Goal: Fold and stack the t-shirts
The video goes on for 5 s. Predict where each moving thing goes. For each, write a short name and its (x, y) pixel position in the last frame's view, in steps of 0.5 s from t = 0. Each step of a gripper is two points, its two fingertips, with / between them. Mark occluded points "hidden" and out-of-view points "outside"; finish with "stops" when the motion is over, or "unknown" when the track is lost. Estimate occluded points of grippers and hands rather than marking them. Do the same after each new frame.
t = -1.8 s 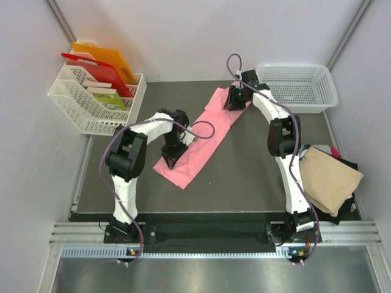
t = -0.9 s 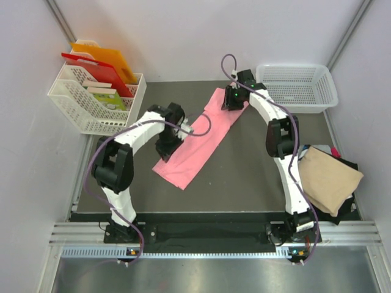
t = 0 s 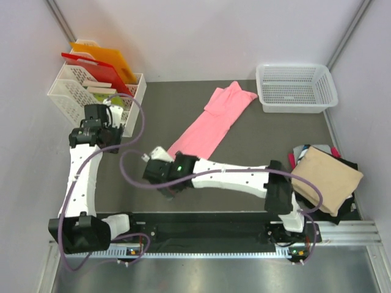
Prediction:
pink t-shirt: (205, 136) (205, 136) (205, 136) (205, 136) (205, 136) (205, 136) (205, 136) (203, 140) (193, 158) (194, 156) (200, 147)
robot's left gripper: (102, 146)/(114, 149) (100, 149)/(110, 149) (105, 153)/(114, 153) (106, 154)/(114, 154) (106, 153)/(114, 153) (106, 155)/(114, 155) stops
robot's right gripper: (173, 190)/(190, 172) (174, 193)/(189, 177) (157, 176)/(171, 162) (159, 177)/(172, 164) (161, 183)/(174, 170) (162, 181)/(173, 171) (168, 176)/(170, 174) (169, 177)/(169, 177) (159, 210)/(159, 210) (177, 167)/(177, 167) (194, 150)/(194, 150)

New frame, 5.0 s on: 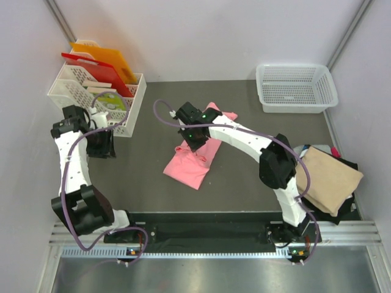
pink t-shirt: (200, 146) (202, 145) (202, 145) (202, 145) (202, 145) (202, 145) (202, 145) (202, 145) (201, 147) (197, 159) (187, 180)
robot's left gripper: (108, 157)/(115, 157) (113, 160)/(120, 160) (115, 164)/(122, 164) (117, 166)/(124, 166) (116, 167)/(123, 166) (115, 167)/(122, 166) (114, 165)/(120, 165) stops
robot's right gripper: (194, 150)/(194, 150) (196, 142)/(204, 137) (198, 135)/(211, 129) (181, 180)/(189, 168) (181, 184)/(188, 172) (179, 181)/(186, 172) (185, 177)/(188, 173) (183, 179)/(187, 173) (184, 177)/(184, 177) (181, 194)/(181, 194) (171, 209)/(171, 208)

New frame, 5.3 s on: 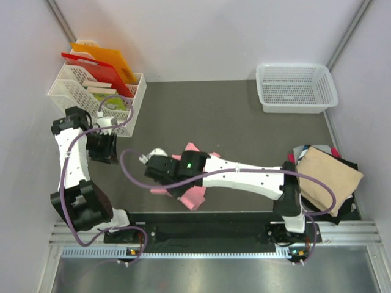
pink t-shirt: (188, 177) (190, 173) (192, 170) stops
robot's left gripper: (111, 162)/(118, 162) (112, 162)/(118, 162) (113, 162)/(120, 162) (115, 165)/(122, 166) (124, 165)/(131, 165) (122, 165)/(130, 166) (126, 153)/(133, 157) (172, 159)/(176, 164) (186, 168)/(190, 171) (186, 185)/(189, 187) (172, 180)/(175, 183)
robot's right gripper: (177, 191)/(177, 190) (194, 161)/(194, 161) (199, 150)/(199, 150) (203, 147)/(218, 139) (200, 141)/(216, 138) (185, 147)/(197, 151) (195, 155)/(207, 160) (199, 153)/(209, 159) (209, 136)/(219, 143) (203, 127)/(212, 134) (194, 150)/(201, 156)

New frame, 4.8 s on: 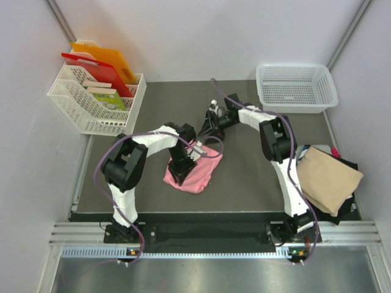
pink t-shirt: (192, 168) (190, 170) (190, 171) (183, 175) (187, 159) (245, 120) (278, 151) (302, 165) (321, 158) (322, 174) (329, 185)
robot's left gripper: (178, 182)/(181, 185) (166, 177)/(169, 180) (169, 139)/(172, 142) (156, 143)/(159, 146) (136, 146)/(140, 148) (135, 151)/(139, 154) (134, 152)/(138, 155) (131, 155)/(135, 158) (126, 154)/(130, 157) (119, 149)/(123, 152) (114, 151)/(118, 153)
robot's right gripper: (197, 138)/(205, 145) (197, 158)/(203, 163) (195, 161)/(201, 166) (189, 171)/(190, 172) (188, 159)/(188, 160) (246, 110)/(246, 110) (284, 146)/(284, 146) (307, 154)/(308, 155) (334, 147)/(335, 148) (334, 180)/(334, 181) (338, 174)/(352, 197)

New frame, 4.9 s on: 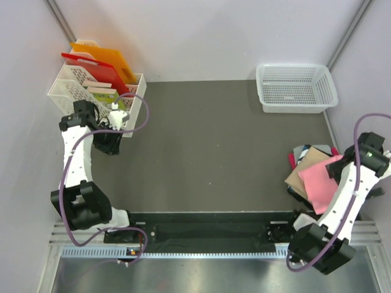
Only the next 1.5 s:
robot's right gripper: (334, 179)/(348, 203) (334, 151)/(347, 177) (313, 160)/(325, 181) (303, 109)/(321, 126)

